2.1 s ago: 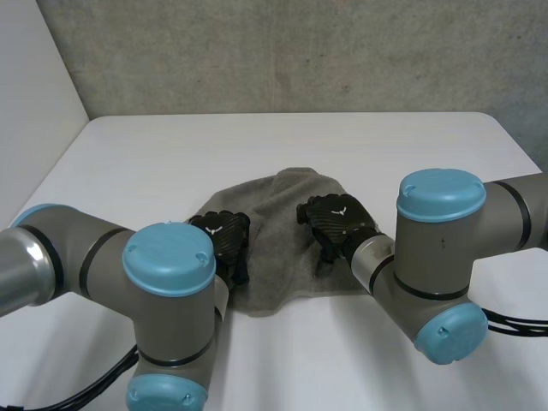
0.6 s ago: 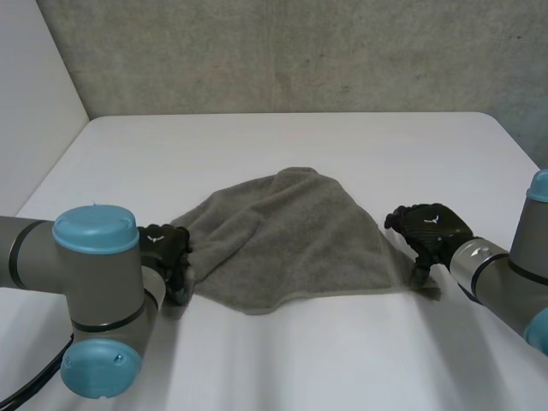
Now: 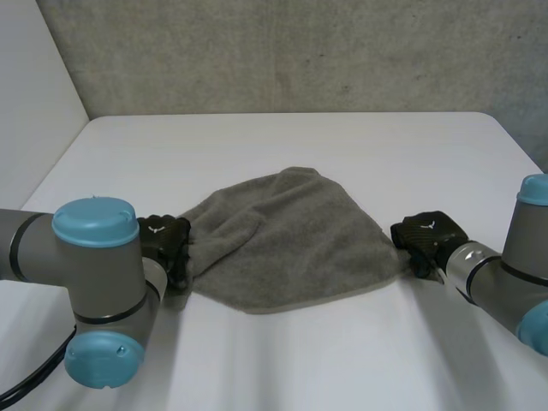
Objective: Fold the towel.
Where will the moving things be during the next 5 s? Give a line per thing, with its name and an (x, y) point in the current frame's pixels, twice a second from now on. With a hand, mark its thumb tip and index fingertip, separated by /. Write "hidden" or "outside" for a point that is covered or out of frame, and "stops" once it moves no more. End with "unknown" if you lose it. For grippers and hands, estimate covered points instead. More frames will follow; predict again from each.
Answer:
grey towel: (282, 243) (287, 218) (315, 199) (310, 147) (301, 146) (287, 221) (285, 229) (282, 223) (282, 223) (284, 223) (291, 213)
left robot hand: (181, 284)/(185, 253) (182, 283)/(188, 255) (157, 190)/(161, 163) (146, 117)/(150, 90) (147, 115)/(152, 89) (164, 219)/(174, 193) (173, 229)/(179, 204) (171, 214)/(182, 144) (147, 241)/(174, 187) (164, 272)/(194, 215) (184, 224)/(205, 178)
right robot hand: (420, 273)/(399, 244) (464, 197)/(445, 169) (533, 116)/(509, 84) (493, 66)/(477, 36) (460, 80)/(446, 53) (437, 188)/(415, 167) (414, 232)/(393, 212) (414, 229)/(395, 210) (414, 233)/(395, 213) (413, 238)/(393, 217) (424, 220)/(402, 197)

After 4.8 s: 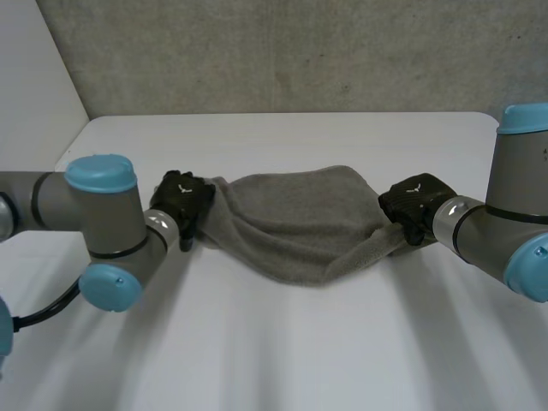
grey towel: (287, 223) (296, 199) (290, 190) (272, 191) (300, 64) (284, 203) (280, 209) (276, 215) (279, 208) (283, 198) (304, 238)
left robot hand: (186, 247)/(211, 195) (180, 190)/(196, 152) (137, 177)/(158, 142) (128, 206)/(151, 177) outside (163, 237)/(184, 204) (149, 264)/(176, 220) (135, 292)/(167, 236) (129, 269)/(157, 218) (125, 234)/(147, 191) (98, 253)/(128, 208)
right robot hand: (414, 241)/(393, 219) (438, 188)/(416, 164) (486, 147)/(462, 117) (456, 192)/(431, 169) outside (419, 252)/(396, 226) (427, 256)/(404, 229) (435, 260)/(412, 231) (447, 246)/(423, 216) (459, 228)/(435, 196) (528, 257)/(481, 224)

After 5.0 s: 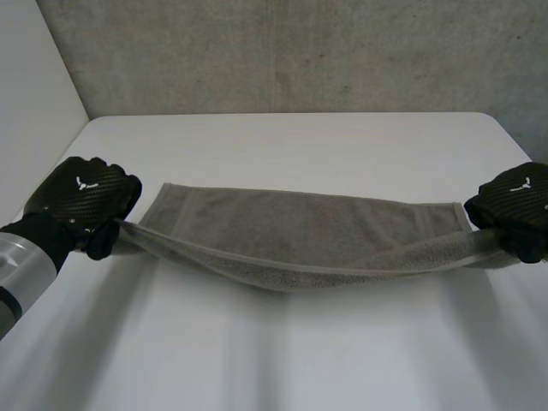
grey towel: (304, 238) (304, 241) (307, 233) (308, 231) (308, 231) (308, 231) (336, 235) (335, 238) (302, 240) (304, 240) (311, 243)
left robot hand: (98, 253)/(128, 208) (159, 204)/(176, 170) (173, 194)/(187, 162) (180, 193)/(197, 139) (170, 192)/(187, 116) (173, 234)/(192, 157) (162, 233)/(178, 151) (148, 219)/(160, 131) (156, 211)/(166, 122) (184, 219)/(200, 131) (196, 225)/(213, 137)
right robot hand: (528, 257)/(481, 224) (452, 237)/(427, 218) (442, 214)/(425, 192) (437, 207)/(424, 157) (443, 227)/(417, 161) (453, 267)/(429, 218) (508, 230)/(489, 196) (427, 217)/(410, 191) (298, 245)/(276, 200) (382, 253)/(359, 197) (388, 243)/(369, 212)

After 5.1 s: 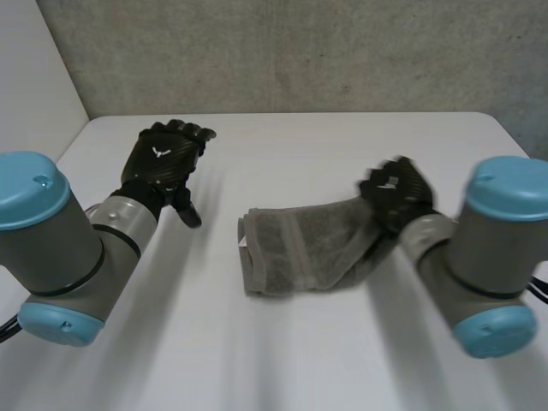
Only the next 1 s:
grey towel: (314, 245) (287, 244) (291, 248)
left robot hand: (194, 223)/(212, 134) (166, 199)/(172, 105) (252, 246)/(259, 163)
right robot hand: (384, 226)/(366, 195) (253, 291)/(223, 248) (337, 259)/(313, 188)

